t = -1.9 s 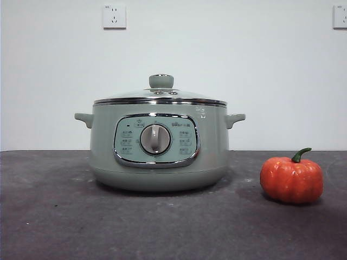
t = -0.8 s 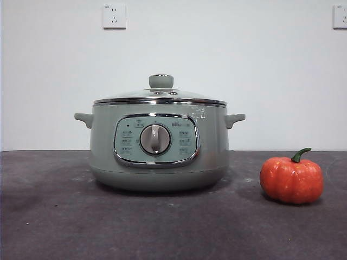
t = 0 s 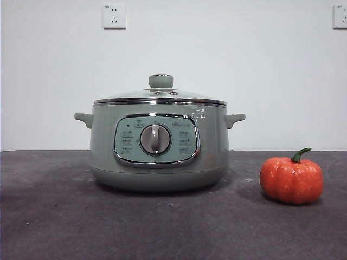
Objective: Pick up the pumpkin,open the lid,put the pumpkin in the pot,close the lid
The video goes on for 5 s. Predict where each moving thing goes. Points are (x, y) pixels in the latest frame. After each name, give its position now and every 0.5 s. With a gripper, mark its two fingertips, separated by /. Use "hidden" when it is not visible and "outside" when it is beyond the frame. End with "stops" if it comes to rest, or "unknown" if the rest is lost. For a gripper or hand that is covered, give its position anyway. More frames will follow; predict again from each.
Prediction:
orange pumpkin: (292, 179) (292, 179) (292, 179) (292, 179) (292, 160) (296, 81) (307, 17) (306, 15) (306, 15) (306, 15) (299, 11)
glass pot lid with knob: (160, 94) (160, 94) (160, 94) (160, 94) (160, 94) (160, 94) (160, 94) (160, 94) (160, 94) (160, 94) (148, 58)
left gripper: outside outside outside outside outside outside (109, 33)/(137, 13) (143, 80)/(175, 68) (151, 89)/(182, 82) (154, 87)/(175, 84) (139, 45)/(164, 41)
right gripper: outside (313, 6)/(346, 19) (274, 121)/(324, 133) (267, 174)/(317, 172) (271, 157)/(317, 154) (276, 72)/(322, 79) (287, 1)/(333, 22) (286, 0)/(332, 21) (286, 0)/(332, 21) (286, 0)/(332, 21) (280, 0)/(325, 16)

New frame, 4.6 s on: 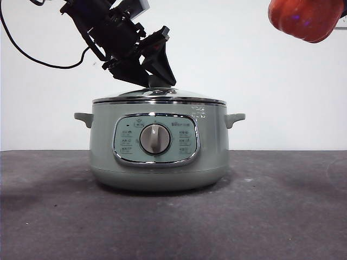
orange pumpkin: (306, 15) (296, 11) (200, 50) hidden hidden hidden hidden hidden hidden hidden hidden
glass pot lid with knob: (159, 94) (145, 48) hidden hidden hidden hidden (131, 30) (151, 67) (156, 87) (157, 88) (158, 90)
left gripper: (153, 87)/(174, 83) (136, 34)/(161, 29) outside outside outside outside (119, 15)/(151, 7) (145, 54)/(168, 51) (151, 76)/(173, 75) (152, 79)/(173, 77) (153, 80)/(175, 79)
right gripper: (286, 0)/(332, 21) (277, 1)/(322, 16) (185, 40)/(222, 54) (150, 102)/(182, 109) (147, 120)/(179, 119) outside outside outside outside outside outside

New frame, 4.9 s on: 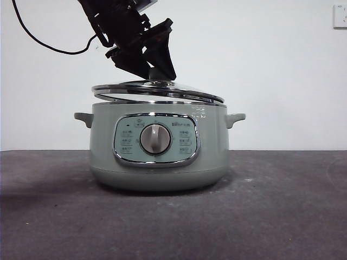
left gripper: (153, 80)/(175, 78) (154, 86)/(176, 83) (155, 88)/(177, 85) (151, 89)/(179, 83) (121, 29)/(154, 11) outside outside outside outside outside outside

